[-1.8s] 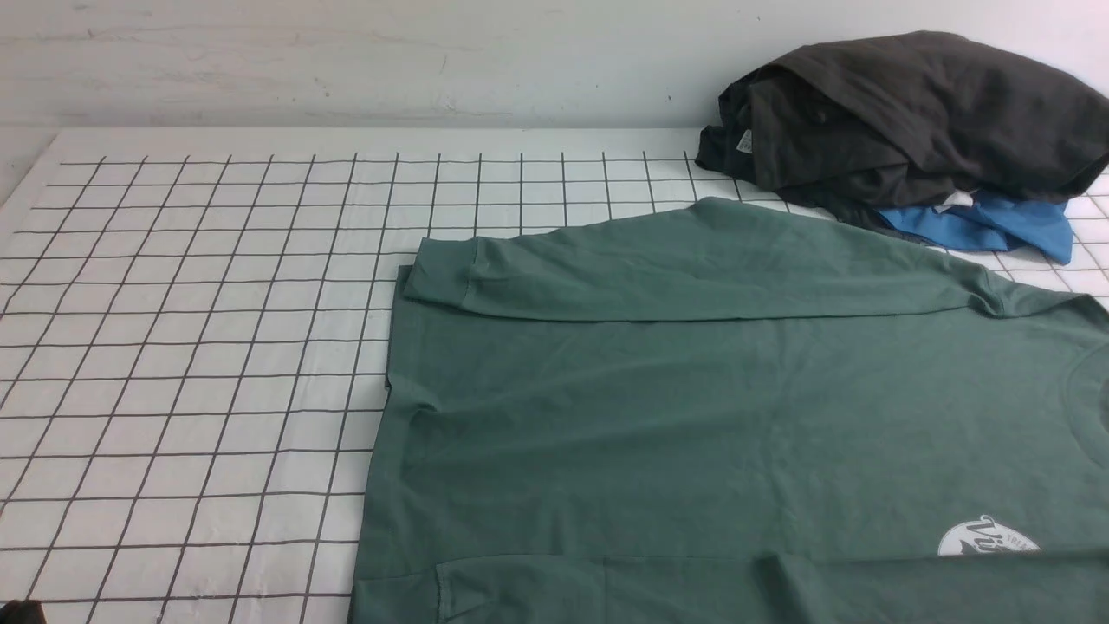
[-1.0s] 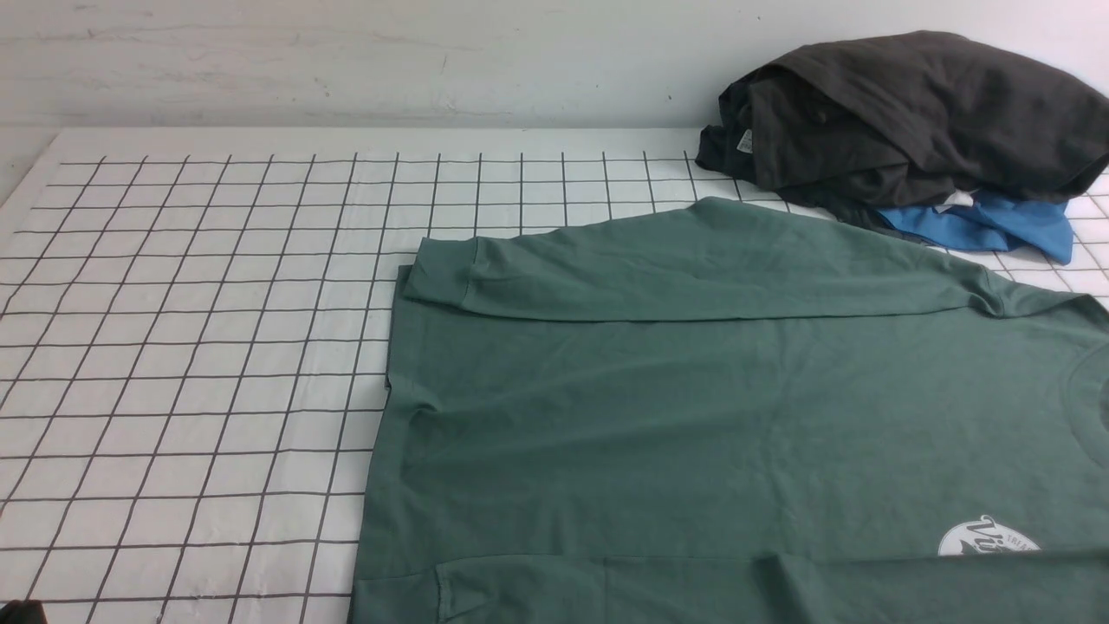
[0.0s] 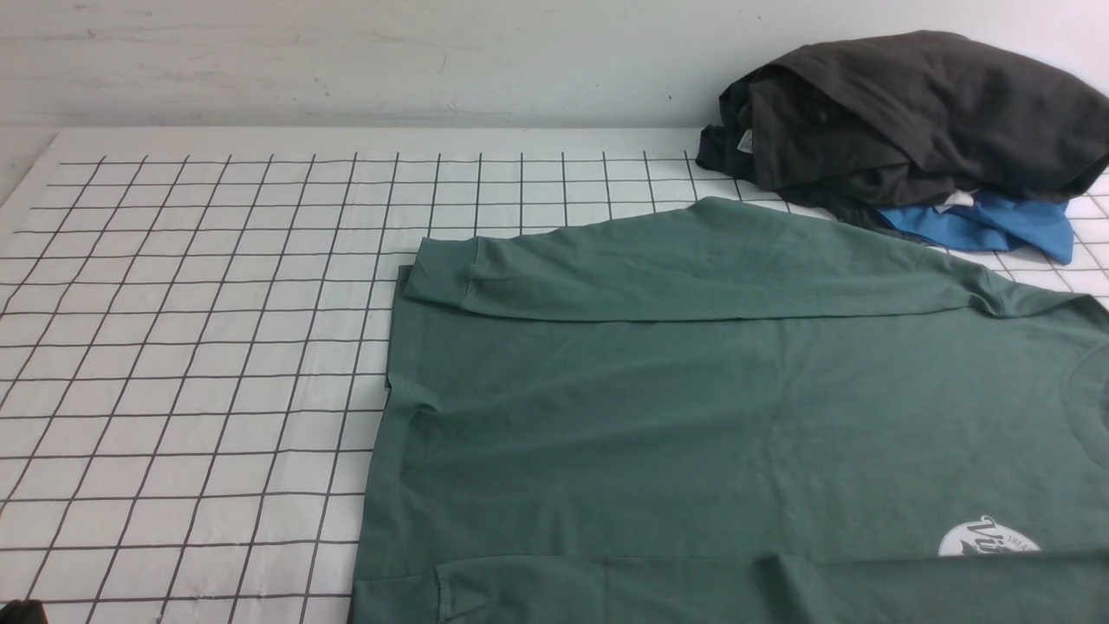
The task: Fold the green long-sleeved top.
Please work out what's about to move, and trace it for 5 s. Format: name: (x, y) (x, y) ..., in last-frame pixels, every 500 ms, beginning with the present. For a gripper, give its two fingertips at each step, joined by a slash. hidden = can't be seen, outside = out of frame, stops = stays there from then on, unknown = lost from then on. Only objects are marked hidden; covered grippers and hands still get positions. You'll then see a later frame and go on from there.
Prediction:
robot's left gripper: (34, 622)/(34, 622) (140, 600)/(140, 600) (121, 563)/(121, 563) (123, 450)/(123, 450) (218, 521)/(224, 526) (351, 593)/outside (386, 567)/(435, 618) (392, 605)/(408, 622) (422, 516)/(426, 519) (408, 363)/(411, 365) (384, 308)/(437, 333)
robot's right gripper: outside outside outside outside (1074, 393)/(1074, 393) (1027, 553)/(1027, 553) (1029, 553)/(1029, 553) (1027, 553)/(1027, 553) (1027, 554)/(1027, 554) (1027, 554)/(1027, 554) (1033, 522)/(1033, 522)

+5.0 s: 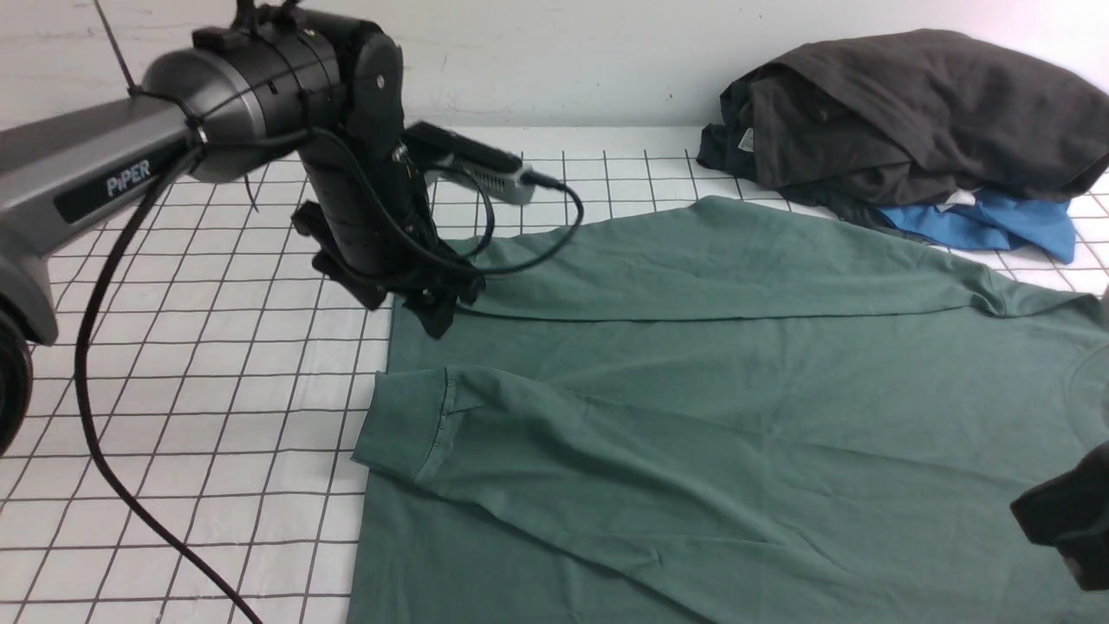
green long-sleeved top: (743, 433) (743, 433) (743, 433) (743, 433) (738, 442) (733, 451) (730, 455) (730, 456) (730, 456) (730, 456) (705, 466)
robot's left gripper: (384, 308)/(437, 333) (406, 272)/(462, 283) (413, 284)/(467, 291) (432, 284)/(451, 286) (430, 279)/(432, 280) (387, 324)/(389, 324) (341, 525)/(370, 531) outside outside outside outside
robot's right gripper: (1033, 522)/(1033, 522) (1021, 471)/(1021, 471) (1028, 494)/(1028, 494) (1031, 500)/(1031, 500) (1027, 490)/(1027, 490) (1006, 518)/(1006, 518) (1020, 562)/(1020, 562) (983, 597)/(983, 597) (990, 592)/(990, 592) stops

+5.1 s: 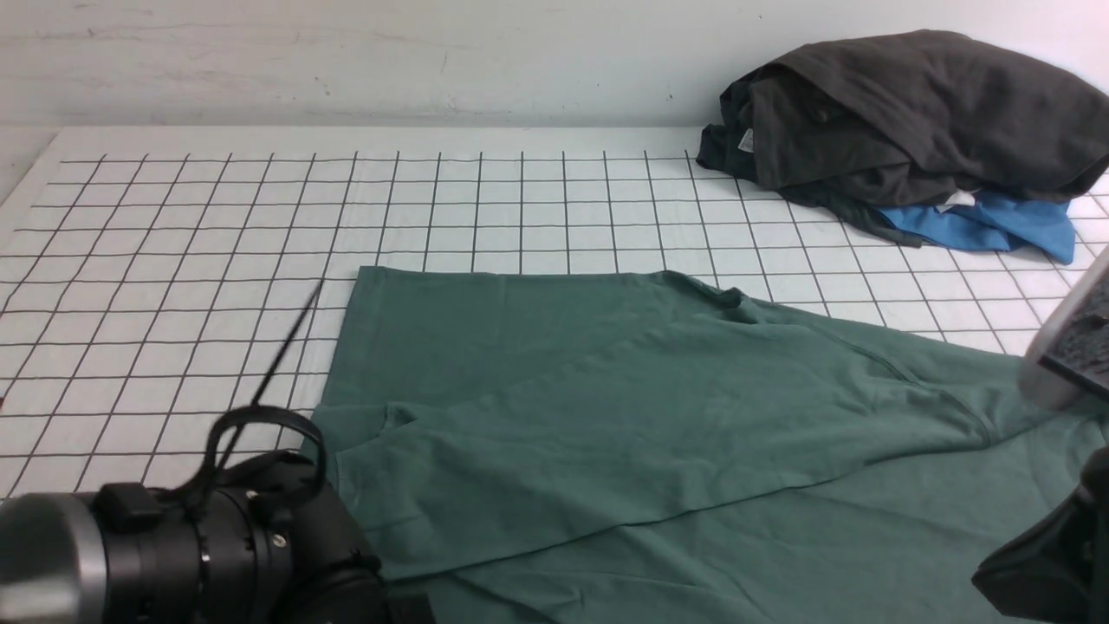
green long-sleeved top: (698, 468) (690, 473) (690, 473) (690, 473) (675, 462) (658, 440) (641, 400) (637, 386) (635, 379) stops
robot's left gripper: outside outside outside outside outside (226, 438)/(228, 441) (289, 274)/(291, 276) (291, 277)/(292, 279) (308, 264)/(309, 265) (301, 266)/(321, 283) (234, 234)/(287, 261)
robot's right gripper: (997, 587)/(997, 587) outside outside outside outside (938, 442)/(939, 438) (839, 336)/(840, 333) (818, 322)/(819, 320) (807, 310)/(808, 308) (787, 296)/(798, 283) (777, 261)/(803, 244)

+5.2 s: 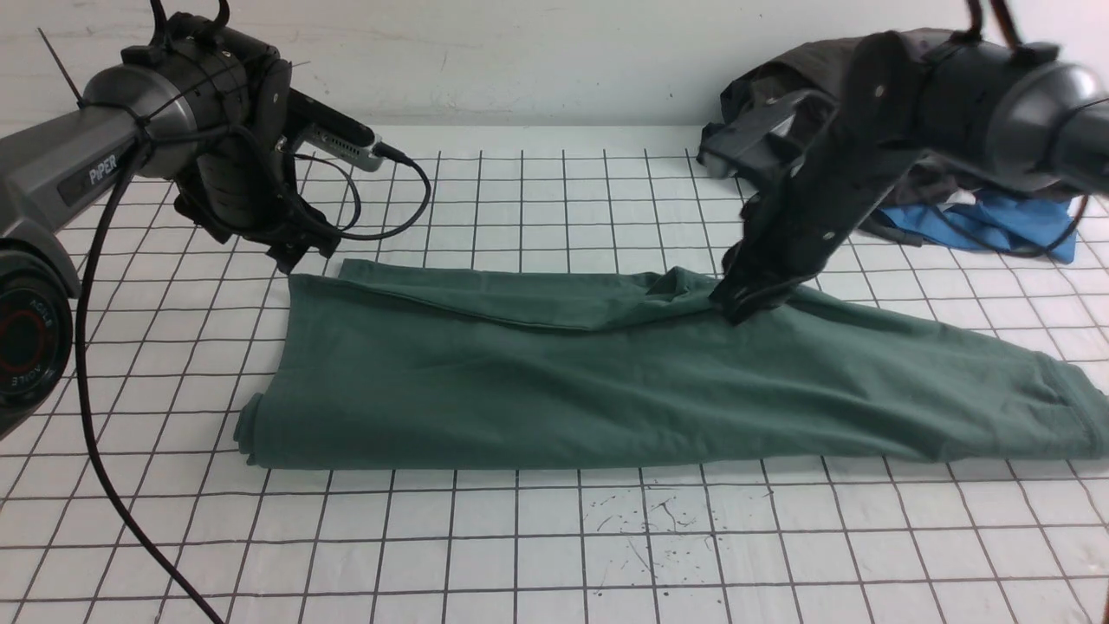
green long-sleeved top: (634, 373) (634, 370) (634, 367) (634, 367) (634, 367) (634, 367) (687, 362) (632, 355) (564, 366) (537, 375) (536, 376)
robot's left gripper: (235, 234)/(288, 261) (248, 250)/(284, 268) (315, 282)/(321, 284) (441, 313)/(441, 313) (461, 321)/(461, 321) (460, 324)/(460, 324) (428, 280)/(428, 280) (323, 50)/(323, 50) outside (149, 22)/(149, 22) (143, 70)/(143, 70)
robot's right gripper: (733, 312)/(745, 301) (684, 268)/(684, 268) (767, 178)/(767, 178) (1017, 259)/(1017, 259) (1069, 369)/outside (1034, 418)/(1107, 430) (1101, 367)/outside (882, 87)/(891, 83) (454, 253)/(462, 249) (346, 288)/(390, 279) (440, 305)/(453, 301)

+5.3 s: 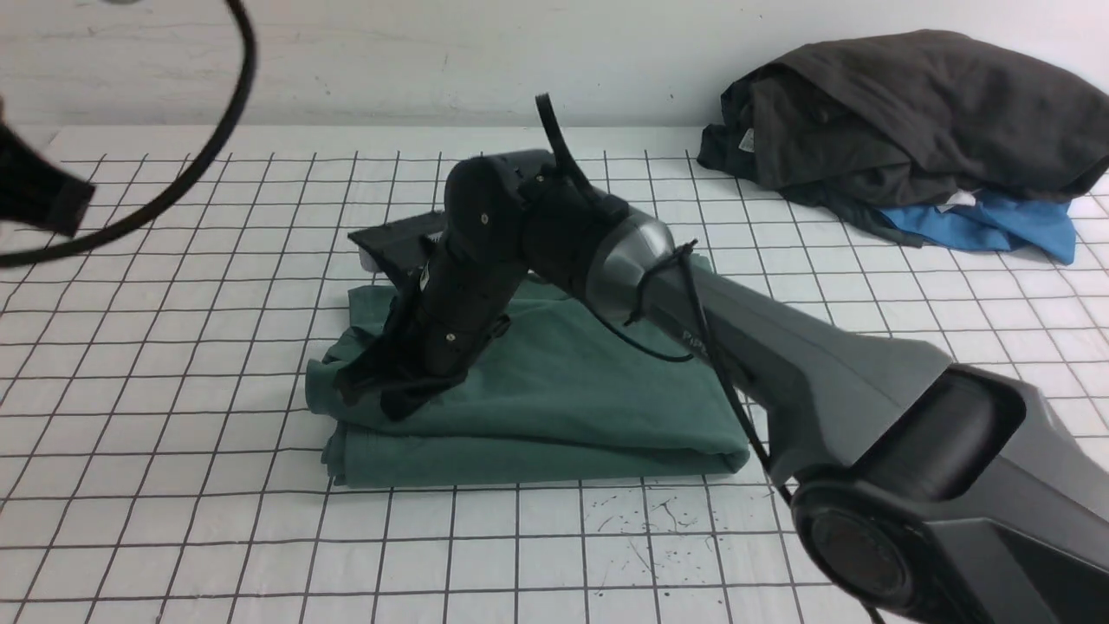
robot's right gripper: (387, 412)/(388, 412) (420, 84)/(420, 84) (720, 185)/(720, 185) (1087, 218)/(1087, 218) (1048, 313)/(1048, 313) (1086, 399)/(1086, 399) outside outside stops

